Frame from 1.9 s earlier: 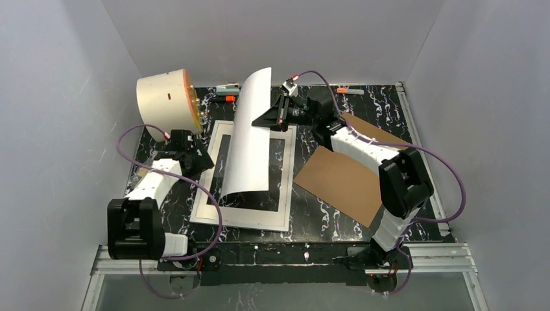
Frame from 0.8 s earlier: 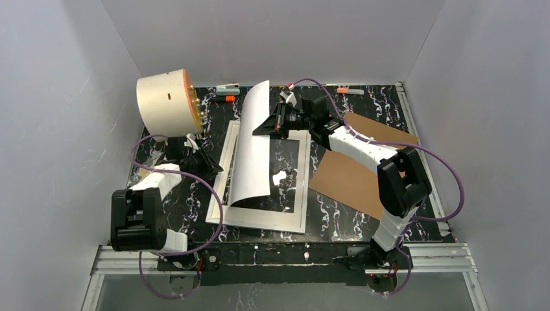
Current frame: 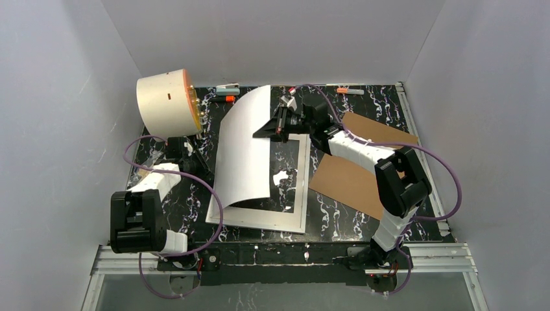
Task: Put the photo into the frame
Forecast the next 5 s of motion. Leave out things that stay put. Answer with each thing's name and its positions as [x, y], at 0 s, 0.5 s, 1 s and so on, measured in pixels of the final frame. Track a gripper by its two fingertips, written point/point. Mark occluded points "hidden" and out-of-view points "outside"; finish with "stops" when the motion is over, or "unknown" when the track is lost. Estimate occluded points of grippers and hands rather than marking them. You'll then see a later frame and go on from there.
white photo sheet: [242, 150] [252, 167] [259, 173] stops
robot's left gripper: [208, 178]/[214, 173] [205, 180]/[217, 172] [209, 175]/[223, 167] [213, 174]/[223, 167] [213, 174]/[223, 167] [213, 174]/[223, 167] [213, 174]/[223, 167] [213, 174]/[223, 167] [212, 174]/[223, 167] [205, 177]/[219, 168] [190, 168]/[212, 157]
robot's right gripper: [254, 135]/[254, 135] [276, 156]/[276, 156] [287, 166]/[287, 166] [287, 166]/[287, 166] [288, 169]/[288, 169] [285, 166]/[287, 167] [285, 165]/[287, 166] [283, 163]/[293, 170] [294, 157]/[306, 164] [281, 165]/[291, 170] [285, 172]/[294, 176]

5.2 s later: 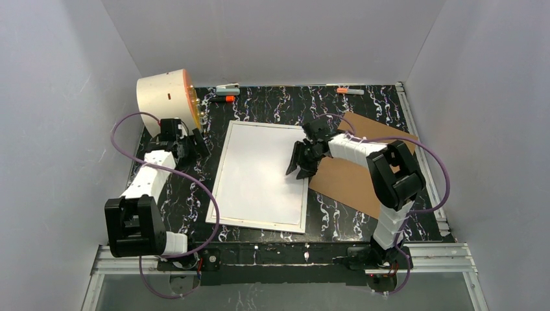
robot's left gripper: [186, 166]/[208, 155] [203, 150]/[224, 139] [286, 153]/[306, 152] [318, 170]/[339, 173] [314, 163]/[336, 166] [315, 164]/[337, 166] [319, 166]/[340, 168] [321, 166]/[338, 165] [322, 162]/[338, 160] [322, 162]/[337, 160] [324, 155]/[338, 153]
robot's right gripper: [288, 173]/[297, 177] [313, 143]/[326, 150] [377, 162]/[395, 178] [394, 179]/[410, 199] [388, 182]/[401, 202] [392, 185]/[404, 206] [386, 185]/[397, 206] [386, 184]/[396, 205] stops

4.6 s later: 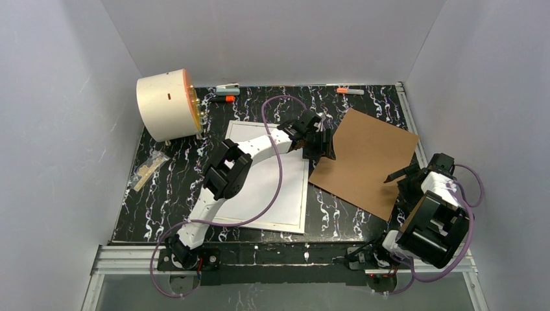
brown backing board: [365, 162] [354, 161] [344, 159] [336, 160] [334, 162] [334, 162] [339, 158] [345, 151] [345, 149] [342, 149] [339, 148]
robot's left gripper: [323, 161]/[337, 160] [323, 153]/[337, 152] [302, 168]/[318, 166] [293, 172]/[313, 169] [288, 174]/[311, 171] [290, 178]/[311, 174] [293, 174]/[307, 167] [310, 150]/[316, 143] [315, 168]/[319, 161] [306, 165]/[315, 158] [304, 164]/[306, 163]
robot's right gripper: [385, 182]/[395, 202] [384, 180]/[393, 199] [375, 173]/[382, 192] [369, 176]/[376, 195] [366, 178]/[373, 197] [366, 178]/[373, 197] [366, 178]/[373, 197] [367, 178]/[374, 196] [364, 178]/[369, 197] stops

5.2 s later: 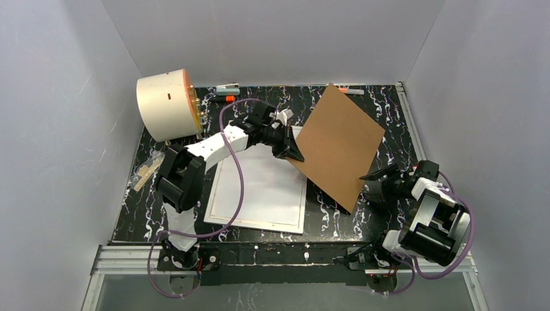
white photo sheet: [261, 175] [261, 175] [261, 175] [261, 175] [261, 175] [261, 175] [263, 175] [273, 173] [278, 173] stops
white picture frame: [261, 175] [261, 175] [261, 175] [261, 175] [261, 175] [261, 175] [263, 175] [273, 173] [278, 173] stops
brown backing board: [338, 147] [336, 106] [342, 83] [341, 73] [333, 81] [325, 102] [318, 117] [307, 143] [290, 164] [285, 163] [281, 164]
robot's left gripper: [303, 160]/[304, 159] [302, 120]/[303, 119] [301, 96]/[301, 95] [289, 92]/[289, 91] [278, 110]/[280, 96] [214, 155]/[233, 145] [213, 178]/[230, 170] [229, 176]/[238, 168] stops
robot's right gripper: [361, 178]/[366, 197] [360, 145]/[361, 165] [368, 104]/[365, 120] [377, 75]/[375, 79] [372, 81]/[372, 81] [355, 101]/[355, 101] [350, 109]/[350, 109] [334, 131]/[334, 131] [314, 149]/[314, 149] [312, 149]/[312, 149] [307, 151]/[307, 151]

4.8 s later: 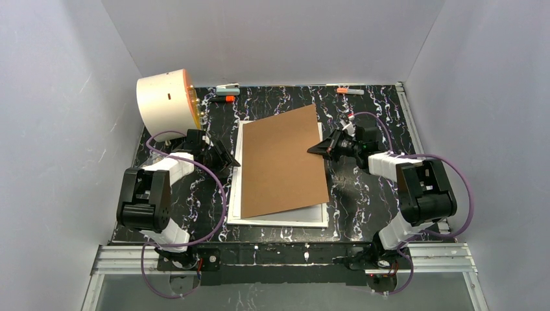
brown backing board: [282, 163] [279, 166] [277, 169] [276, 171] [276, 172] [276, 173] [276, 172] [275, 168] stops
robot's right gripper: [308, 150]/[308, 150] [306, 157]/[306, 157] [303, 160]/[304, 160] [302, 165]/[307, 171] [304, 163]/[313, 172] [310, 170]/[314, 173] [309, 170]/[314, 172] [309, 158]/[311, 160] [309, 162]/[315, 164] stops

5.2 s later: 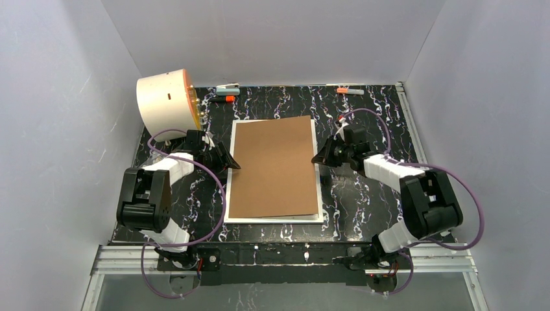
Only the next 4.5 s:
robot's left gripper: [229, 176]/[240, 168] [228, 177]/[240, 168] [224, 181]/[239, 171] [224, 181]/[239, 171] [214, 182]/[232, 172] [222, 214]/[241, 204] [233, 231]/[254, 225] [236, 222]/[256, 214] [231, 212]/[251, 203] [228, 200]/[248, 192]
robot's right gripper: [313, 160]/[313, 160] [310, 162]/[316, 163] [311, 156]/[321, 158] [309, 159]/[319, 164] [310, 125]/[322, 132] [303, 111]/[314, 117] [299, 106]/[310, 111] [301, 114]/[311, 117] [318, 136]/[327, 141] [332, 157]/[342, 164]

